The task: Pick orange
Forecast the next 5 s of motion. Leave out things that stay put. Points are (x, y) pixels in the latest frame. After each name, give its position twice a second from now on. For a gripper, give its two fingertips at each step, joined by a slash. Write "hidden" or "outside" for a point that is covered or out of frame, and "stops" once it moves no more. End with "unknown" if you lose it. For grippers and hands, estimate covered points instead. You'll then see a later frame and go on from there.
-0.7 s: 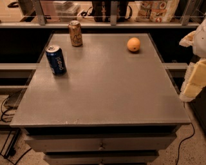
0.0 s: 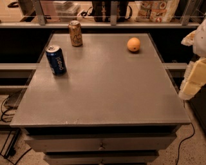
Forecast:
robot gripper with yellow fingers: (183, 96)/(183, 43) (169, 87)/(176, 42) (155, 78)/(168, 42) (147, 71)/(164, 39) (145, 71)/(163, 40) (132, 66)/(153, 40) (121, 60)/(144, 36) (112, 55)/(135, 34) (110, 51)/(133, 32) (110, 49)/(134, 31) (112, 47)/(136, 31)

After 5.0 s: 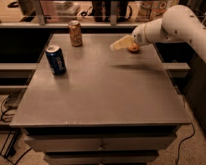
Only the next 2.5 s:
orange: (134, 44) (134, 44) (134, 44) (133, 44) (132, 43) (134, 31)
robot gripper with yellow fingers: (112, 47)/(136, 31) (114, 49)/(136, 34) (115, 50)/(137, 36) (119, 47)/(137, 37) (125, 44)/(134, 39) (126, 33)/(136, 27)

